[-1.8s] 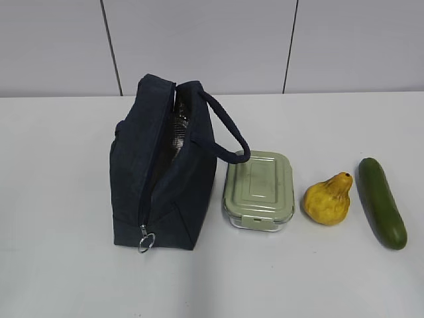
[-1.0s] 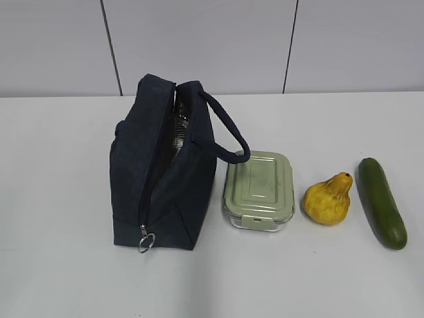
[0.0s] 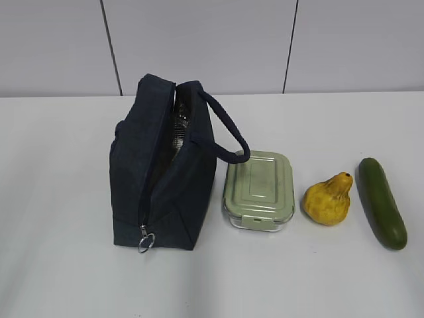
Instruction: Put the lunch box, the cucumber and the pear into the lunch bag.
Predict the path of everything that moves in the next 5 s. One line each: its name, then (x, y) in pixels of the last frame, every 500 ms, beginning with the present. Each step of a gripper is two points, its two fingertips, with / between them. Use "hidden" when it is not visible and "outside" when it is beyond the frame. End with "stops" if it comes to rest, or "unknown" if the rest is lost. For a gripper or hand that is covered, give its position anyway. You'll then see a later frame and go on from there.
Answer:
green cucumber: (382, 203) (382, 203) (382, 203) (382, 203) (381, 203) (376, 204) (380, 203) (398, 186) (364, 125) (267, 81) (185, 86)
robot's left gripper: outside outside (15, 127)/(38, 124) (58, 96)/(80, 93) (65, 103)/(87, 101) (64, 100)/(86, 98) (65, 100)/(87, 98) (98, 127)/(119, 128) (122, 174)/(128, 176) (131, 170)/(131, 170) (134, 167)/(134, 167)
robot's right gripper: outside outside (385, 180)/outside (384, 188)/outside (374, 195)/(413, 196) (357, 194)/(393, 198) (367, 206)/(390, 208) (383, 186)/(407, 186) (378, 125)/(403, 127) (240, 67)/(263, 72) (152, 80)/(177, 87)

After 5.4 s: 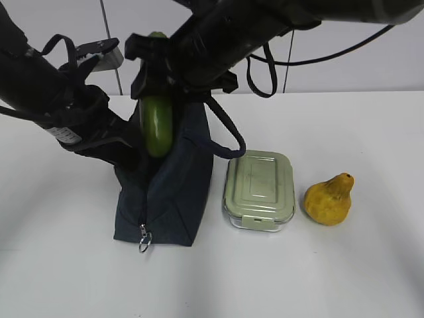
green cucumber: (156, 95) (178, 128) (175, 137) hidden hidden hidden hidden hidden hidden hidden (158, 180)
yellow pear: (328, 200) (328, 200) (328, 200) (328, 200) (328, 200) (330, 198) (332, 195) (322, 184) (219, 119) (178, 113) (179, 156)
robot's right gripper: (145, 93)/(169, 100) (173, 132)/(198, 133) (169, 119)/(204, 120) (279, 100)/(312, 96) (327, 140)/(360, 133) (328, 186)/(360, 180) (322, 194)/(352, 187) (337, 168)/(347, 166) (245, 67)/(256, 67) (171, 95)/(181, 93) (184, 122)/(204, 117)

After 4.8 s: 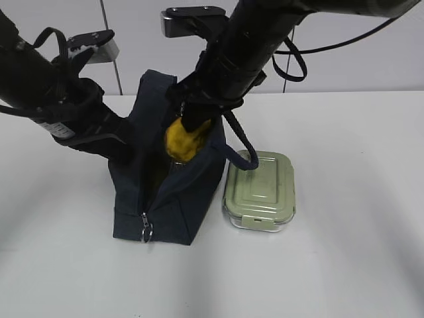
yellow pear: (187, 137) (170, 176) hidden hidden hidden hidden hidden hidden hidden hidden hidden
lunch box with green lid: (259, 190) (259, 190) (259, 190) (259, 190) (259, 190) (259, 190) (259, 190) (256, 189) (260, 175) (275, 134) (273, 106)
robot's right gripper: (194, 122)/(203, 119) (179, 115)/(210, 108) (279, 134)/(307, 141) (301, 163)/(318, 181) (293, 183)/(309, 200) (288, 174)/(305, 192) (275, 177)/(294, 193) (270, 186)/(287, 204) (273, 185)/(283, 195) (296, 129)/(307, 137) (338, 119)/(351, 127)

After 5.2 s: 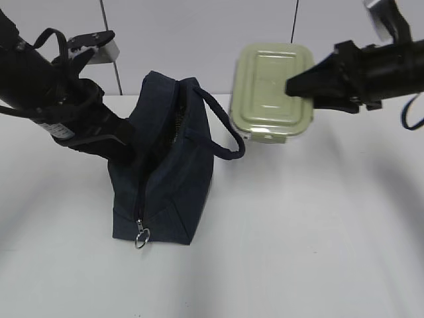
lunch box with green lid: (272, 92) (183, 48) (199, 117) (200, 139) (177, 144) (178, 145) (174, 148) (171, 149) stops
navy zippered lunch bag: (162, 161) (162, 161) (169, 162) (171, 161) (166, 158) stops
robot's left gripper: (131, 161)/(131, 161) (131, 161)/(131, 161) (131, 160)/(131, 160) (131, 159)/(131, 159) (131, 159)/(131, 159) (132, 158)/(132, 158) (131, 159)/(131, 159) (125, 146)/(132, 147) (92, 114)/(115, 123) (50, 136)/(76, 149) (47, 130)/(72, 143)
robot's right gripper: (287, 90)/(297, 99) (204, 40)/(219, 49) (217, 112)/(233, 115) (206, 130)/(224, 130) (168, 132)/(190, 132) (163, 129)/(192, 128) (177, 97)/(206, 91) (200, 101)/(222, 93) (215, 108)/(236, 102) (275, 147)/(296, 139) (270, 141)/(287, 132)

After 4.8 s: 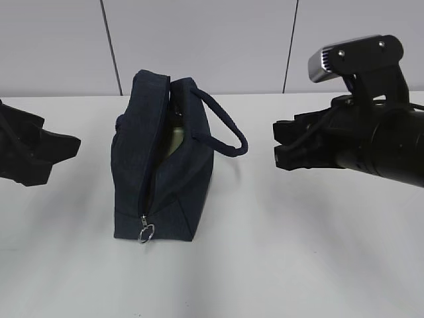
robot's left gripper: (48, 132)/(73, 145) (62, 130)/(86, 145) (63, 147)/(87, 164) (58, 139)/(82, 156) (55, 135)/(80, 151) (55, 134)/(79, 150) (54, 132)/(78, 148) stops
robot's right gripper: (278, 133)/(296, 126) (216, 209)/(229, 194) (168, 272)/(187, 246) (149, 261)/(169, 238) (142, 249)/(162, 228) (136, 242)/(156, 222) (130, 252)/(150, 232) (131, 254)/(150, 234) (134, 251)/(151, 233) (137, 251)/(152, 235) (140, 245)/(153, 233)

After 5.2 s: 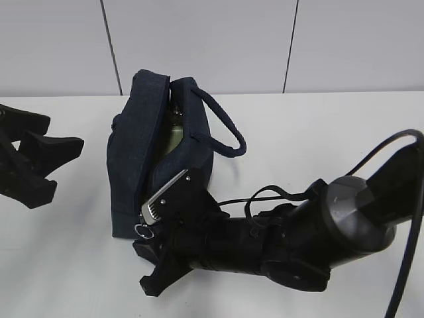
robot's left gripper: (54, 132)/(77, 146) (54, 132)/(77, 146) (54, 132)/(77, 146) (55, 132)/(76, 146) (57, 138)/(78, 152) (67, 169)/(86, 182) (59, 182)/(72, 189) (77, 188)/(87, 197) (106, 192)/(115, 203) (126, 192)/(127, 193) (126, 193)/(126, 194)
robot's right gripper: (140, 245)/(152, 232) (141, 242)/(152, 231) (153, 233)/(153, 233) (147, 200)/(147, 200) (135, 174)/(135, 174) (137, 152)/(137, 152) (138, 152)/(138, 152) (138, 152)/(138, 152) (138, 152)/(138, 152) (137, 150)/(137, 150) (134, 101)/(134, 101)

